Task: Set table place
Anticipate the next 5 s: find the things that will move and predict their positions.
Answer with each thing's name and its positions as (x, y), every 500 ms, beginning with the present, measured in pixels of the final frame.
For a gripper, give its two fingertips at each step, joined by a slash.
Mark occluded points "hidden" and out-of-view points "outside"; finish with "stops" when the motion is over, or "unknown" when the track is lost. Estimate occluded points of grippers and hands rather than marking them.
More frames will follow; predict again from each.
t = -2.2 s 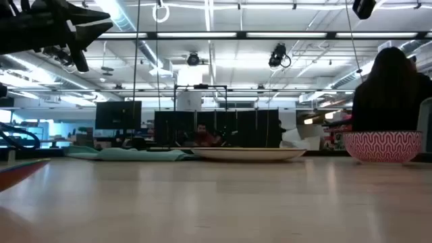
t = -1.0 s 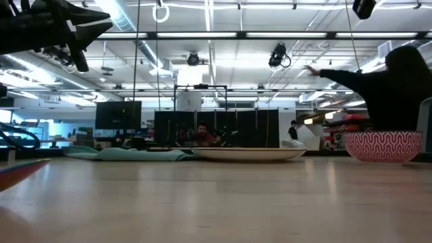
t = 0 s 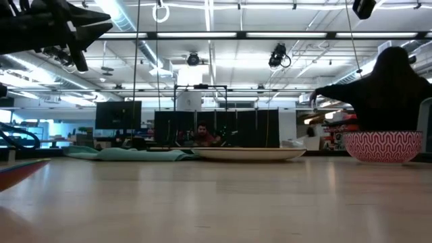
robot's left gripper: (115, 27)/(113, 20) (112, 20)/(109, 11) outside outside outside (162, 54)/(165, 51) (152, 81)/(155, 78) (146, 93)/(150, 90) stops
robot's right gripper: outside outside outside outside outside outside/(368, 1) (400, 42)/(402, 45) (428, 96)/outside (387, 106)/(397, 108) (377, 127)/(389, 127) (381, 134)/(389, 133)

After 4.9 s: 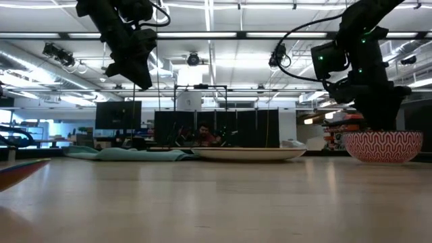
red and white patterned bowl: (383, 147) (376, 147) (370, 147) (360, 135) (327, 82) (273, 56) (263, 83) (253, 109) (247, 129) (247, 138) (248, 141)
robot's left gripper: (149, 92)/(153, 89) (149, 92)/(153, 89) (149, 92)/(153, 89) (149, 92)/(153, 89) (149, 91)/(152, 89) (149, 91)/(152, 89) (149, 91)/(152, 89) (156, 97)/(160, 95) (159, 120)/(163, 118) stops
robot's right gripper: (381, 133)/(390, 131) (378, 141)/(386, 139) (382, 145)/(387, 144) (377, 140)/(377, 140) (339, 72)/(339, 72) (276, 63)/(276, 63) (265, 107)/(265, 107) (262, 118)/(262, 118) (262, 130)/(262, 130) (260, 135)/(260, 135) (264, 143)/(264, 143)

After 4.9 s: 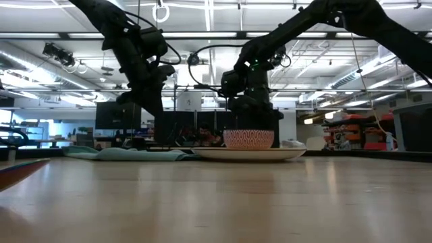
robot's left gripper: (160, 119)/(164, 117) (159, 120)/(164, 117) (159, 120)/(164, 117) (161, 119)/(166, 115) (157, 70)/(159, 61) outside outside outside outside outside outside
robot's right gripper: (263, 142)/(263, 142) (259, 143)/(260, 144) (257, 144)/(261, 145) (253, 110)/(258, 112) (268, 30)/(270, 36) outside outside outside outside outside outside

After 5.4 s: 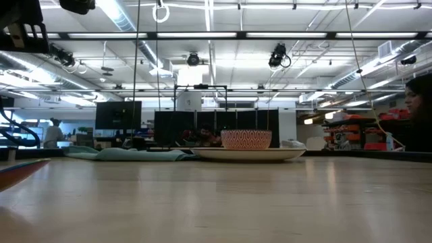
white-handled utensil: hidden hidden (356, 41) (268, 24) (287, 44) (302, 73) (311, 114) (323, 132) (331, 147) (329, 153) (325, 155)
robot's left gripper: (4, 38)/outside (5, 34)/outside (5, 35)/outside (5, 35)/outside (5, 35)/outside (5, 34)/outside (5, 34)/outside (6, 33)/outside (9, 26)/(3, 10) stops
robot's right gripper: outside outside (402, 45)/(402, 46) (275, 26)/(275, 27) (278, 47)/(278, 47) (302, 64)/(303, 64) (310, 116)/(310, 116) (322, 138)/(322, 138) (333, 146)/(334, 146) (334, 155)/(334, 155) (330, 155)/(330, 155)

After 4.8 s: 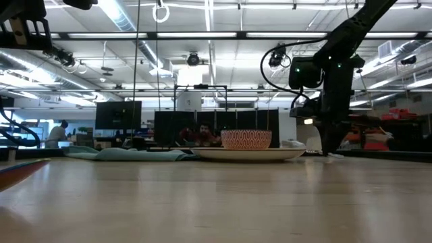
white-handled utensil: (325, 155) (323, 156) (321, 158) (317, 157) stops
robot's right gripper: (330, 155)/(330, 155) (326, 154)/(326, 154) (327, 160)/(327, 160) (322, 156)/(322, 156) (322, 156)/(323, 156) (320, 156)/(325, 157) (320, 156)/(324, 157) (323, 156)/(327, 157) (318, 156)/(322, 156) stops

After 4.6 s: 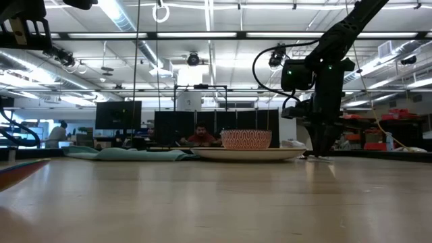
robot's left gripper: (9, 26)/(3, 10) (10, 27)/(3, 9) (9, 26)/(3, 10) (9, 26)/(4, 10) (9, 26)/(3, 9) (92, 28)/(92, 14) (222, 5)/outside outside outside outside outside
robot's right gripper: (319, 156)/(323, 157) (318, 156)/(325, 157) (317, 143)/(326, 145) (327, 85)/(334, 91) (368, 45)/(372, 54) outside/(426, 9) outside outside outside outside outside

